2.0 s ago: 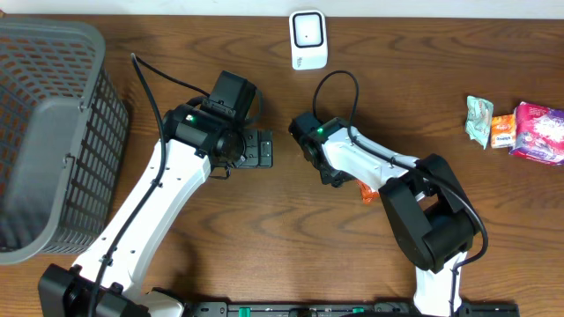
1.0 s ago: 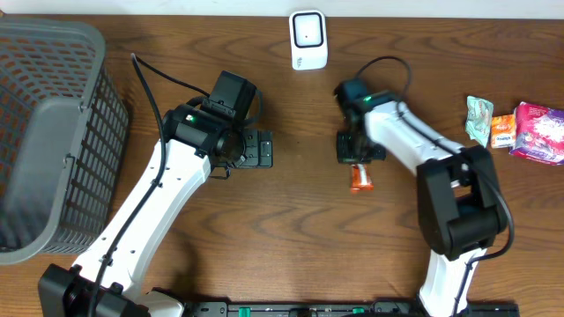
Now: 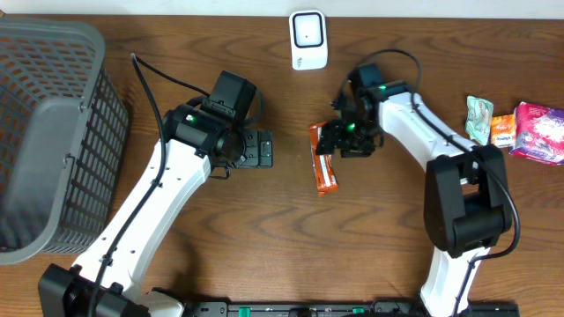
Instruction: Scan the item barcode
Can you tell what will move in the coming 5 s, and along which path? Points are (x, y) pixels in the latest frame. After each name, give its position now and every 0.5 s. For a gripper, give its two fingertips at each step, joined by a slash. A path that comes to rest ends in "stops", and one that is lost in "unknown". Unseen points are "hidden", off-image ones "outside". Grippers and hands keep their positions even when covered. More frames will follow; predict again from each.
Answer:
orange-red candy bar: (323, 158) (323, 158) (315, 158) (336, 156) (364, 154) (364, 154) (364, 154) (364, 154) (353, 159) stops
right gripper: (317, 150)/(338, 155) (314, 148)/(334, 153) (312, 149)/(332, 152) (324, 154)/(343, 149) (338, 159)/(358, 145) (328, 150)/(355, 144) (354, 129)/(380, 132) (365, 140)/(385, 148) (347, 147)/(367, 152) (366, 119)/(395, 125) (406, 104)/(453, 119)

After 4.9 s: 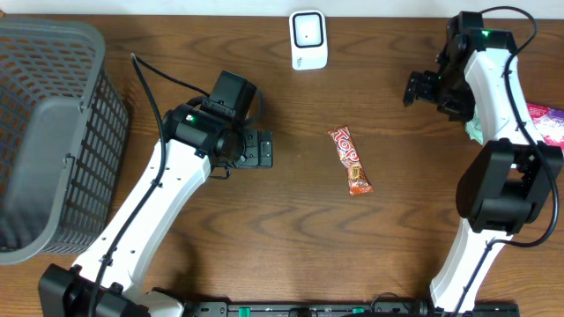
orange-red candy bar: (350, 160) (350, 160) (350, 160) (350, 160) (350, 160) (350, 160) (350, 160) (350, 160) (350, 160) (343, 160) (330, 161)
left gripper: (269, 136)/(269, 164) (269, 136)/(269, 164) (270, 132)/(271, 161) (281, 124)/(285, 152) (304, 121)/(308, 149) (319, 128)/(326, 153) (342, 128)/(346, 150) (353, 142)/(357, 161) (355, 153)/(364, 173) (350, 156)/(362, 176) (343, 155)/(354, 172)

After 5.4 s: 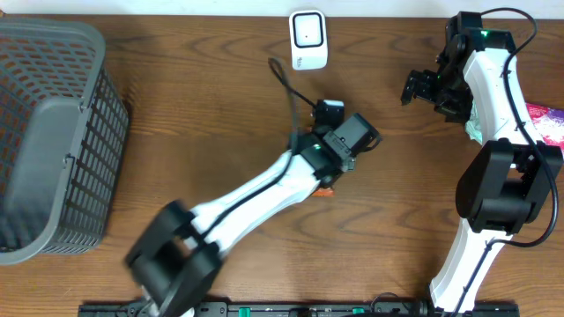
orange-red candy bar: (321, 161) (321, 161) (321, 161) (321, 161) (321, 161) (320, 160) (319, 150) (324, 111) (330, 72) (372, 41) (491, 80)
left gripper: (337, 154)/(348, 169) (273, 142)/(285, 159) (210, 131)/(222, 149) (197, 131)/(209, 149) stops
right gripper: (404, 103)/(450, 121) (397, 105)/(441, 123) (390, 107)/(431, 126) (342, 125)/(382, 136) (307, 145)/(343, 150) (308, 156)/(334, 159) (312, 147)/(329, 149) (319, 110)/(333, 111) (326, 72)/(338, 73) (369, 44)/(380, 44) (480, 79)/(497, 80)

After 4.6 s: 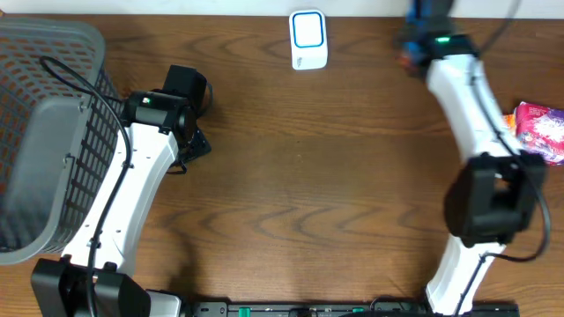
orange-red candy bar: (411, 41) (511, 90) (508, 99) stops
right gripper: (406, 46)/(418, 46) (498, 87)/(517, 89) (497, 96)/(525, 105) (493, 79)/(534, 99) (458, 131)/(509, 142) (431, 178)/(489, 182) (422, 200)/(484, 199) (417, 208)/(480, 205) (413, 216)/(474, 213) (405, 225)/(462, 214) (386, 214)/(438, 193)

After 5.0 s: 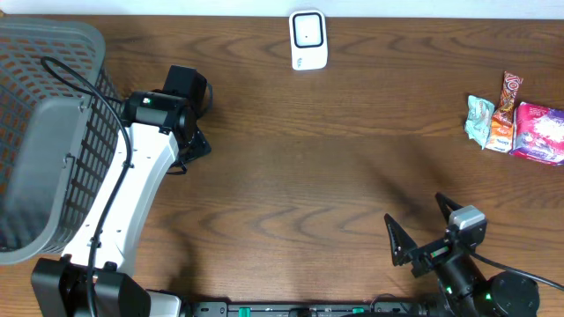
right gripper: (386, 214)/(438, 193) (380, 204)/(429, 183) (383, 197)/(432, 181) (386, 190)/(436, 178) (389, 183)/(439, 175) (393, 182)/(444, 175) (397, 181)/(449, 175) (401, 180)/(454, 176) stops

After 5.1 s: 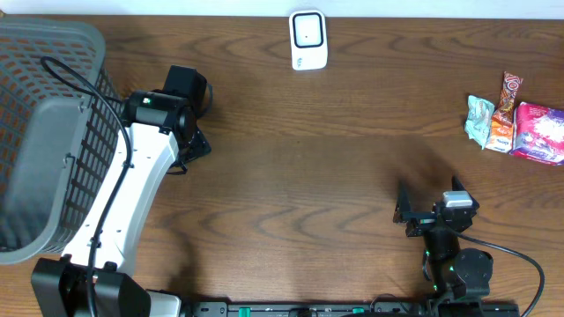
left gripper: (196, 132)/(208, 151) (196, 132)/(208, 151) (196, 132)/(208, 151) (189, 132)/(203, 152) (174, 151)/(204, 165) (155, 178)/(204, 182) (146, 188)/(200, 188) (144, 185)/(196, 182) (144, 174)/(194, 173) (146, 174)/(195, 172) (146, 179)/(195, 175)

